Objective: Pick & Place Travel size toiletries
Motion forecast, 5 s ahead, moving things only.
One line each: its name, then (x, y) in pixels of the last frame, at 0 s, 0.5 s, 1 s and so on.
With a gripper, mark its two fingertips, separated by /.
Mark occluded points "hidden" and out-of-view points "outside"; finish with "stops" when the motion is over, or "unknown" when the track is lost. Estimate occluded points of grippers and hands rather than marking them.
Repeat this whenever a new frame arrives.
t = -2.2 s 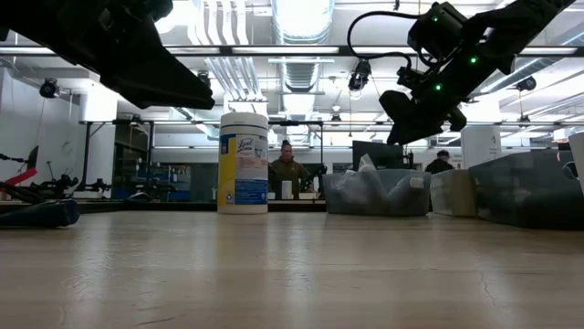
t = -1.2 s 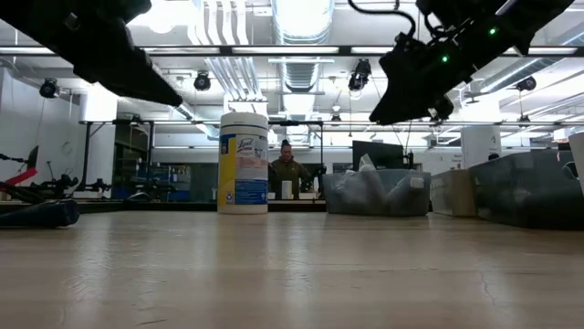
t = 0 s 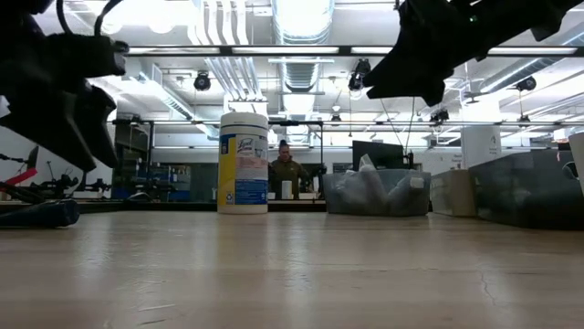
dark blue toiletry tube: (36, 216) (36, 216) (36, 216) (38, 216) (45, 213) (63, 202) (91, 180) (123, 149) (144, 106) (161, 68) (181, 44)
robot's left gripper: (115, 157)/(93, 161) (74, 197)/(45, 209) (62, 219)/(36, 229) (57, 221)/(40, 227) (73, 215)/(59, 220) (98, 201)/(84, 202) (122, 180)/(109, 180) (154, 141)/(144, 137) (176, 96)/(166, 88) (188, 56)/(178, 44) (201, 26)/(193, 12)
robot's right gripper: (363, 86)/(367, 96) (367, 82)/(370, 96) (369, 87)/(372, 98) (369, 89)/(371, 97) (371, 94)/(372, 99) (373, 98)/(373, 100) (372, 97)/(373, 101) (372, 95)/(374, 103) (371, 92)/(374, 104) (341, 90)/(345, 105) (285, 74)/(287, 91)

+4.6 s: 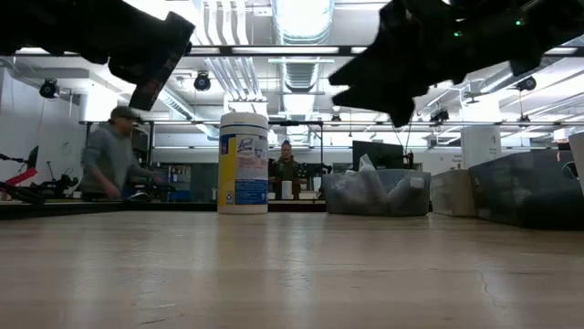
dark blue toiletry tube: (163, 61) (185, 40) hidden hidden hidden hidden hidden hidden hidden hidden hidden
robot's left gripper: (189, 48)/(180, 35) (206, 20)/(198, 7) outside outside outside outside outside outside outside outside outside
robot's right gripper: (330, 85)/(333, 103) (281, 69)/(282, 86) (280, 52)/(278, 68) (288, 14)/(276, 46) outside/(272, 35) outside/(270, 24) outside outside outside outside outside

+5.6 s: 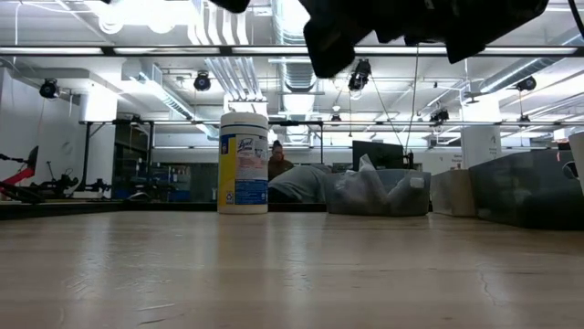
dark blue toiletry tube: (228, 2) (254, 24) (272, 42) (258, 42) (257, 37) (258, 37) (257, 38) (224, 9) hidden hidden hidden
robot's left gripper: outside (257, 16)/outside (249, 36)/outside (247, 46)/outside (251, 55)/(244, 27) (250, 49)/(246, 34) (250, 43)/(247, 29) (223, 26)/(217, 9) outside outside outside
robot's right gripper: outside (304, 24)/(304, 24) (288, 54)/(287, 55) (276, 56)/(276, 56) (270, 49)/(270, 49) (270, 47)/(269, 53) (287, 30)/(282, 53) (284, 15)/(279, 48) outside/(269, 27) outside/(260, 5) outside

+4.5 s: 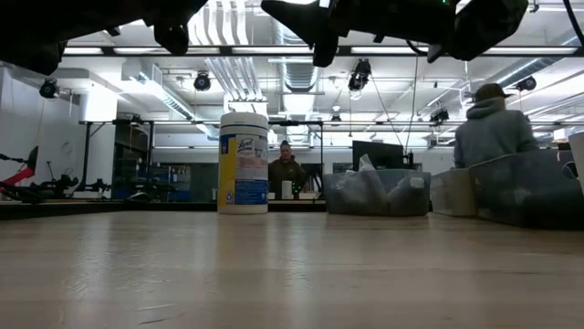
dark blue toiletry tube: hidden hidden hidden (242, 1) (245, 10) (285, 21) (332, 32) (377, 37) (476, 21) hidden hidden
robot's left gripper: outside outside outside (236, 4)/outside (235, 10)/outside (231, 13)/outside (229, 14)/outside (229, 29)/(221, 1) stops
robot's right gripper: outside/(260, 5) outside outside outside (277, 2)/(277, 2) (314, 13)/(314, 13) (356, 17)/(356, 17) (396, 24)/(396, 24) (465, 19)/(465, 19) outside outside

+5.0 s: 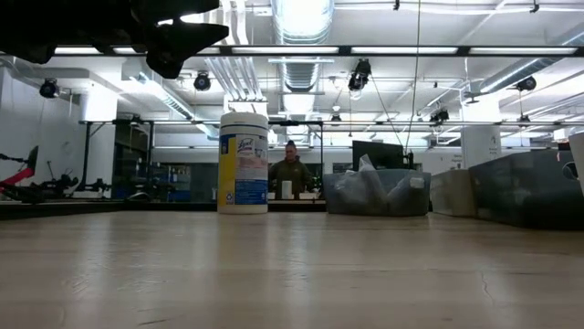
robot's left gripper: (229, 32)/(221, 5) (229, 32)/(221, 5) (229, 32)/(221, 5) (229, 32)/(221, 5) (229, 32)/(221, 5) (229, 32)/(221, 5) (229, 32)/(221, 5) (229, 32)/(221, 5) (229, 37)/(221, 10) (228, 40)/(219, 12) (227, 47)/(218, 19)

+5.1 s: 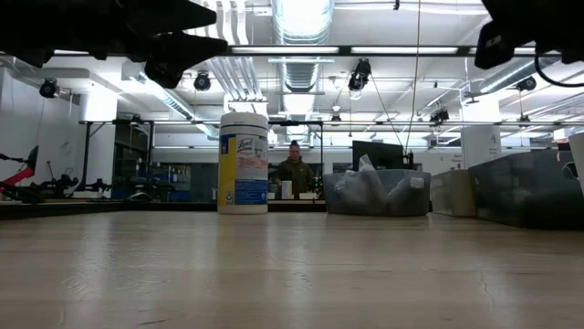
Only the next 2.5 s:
robot's left gripper: (227, 47)/(218, 20) (188, 48)/(168, 28) (156, 44)/(130, 23) (134, 46)/(103, 27) (126, 52)/(90, 40) (135, 70)/(108, 64)
robot's right gripper: outside outside/(498, 2) (503, 11)/(492, 17) (508, 23)/(490, 32) (507, 42)/(485, 52) (496, 60)/(474, 69)

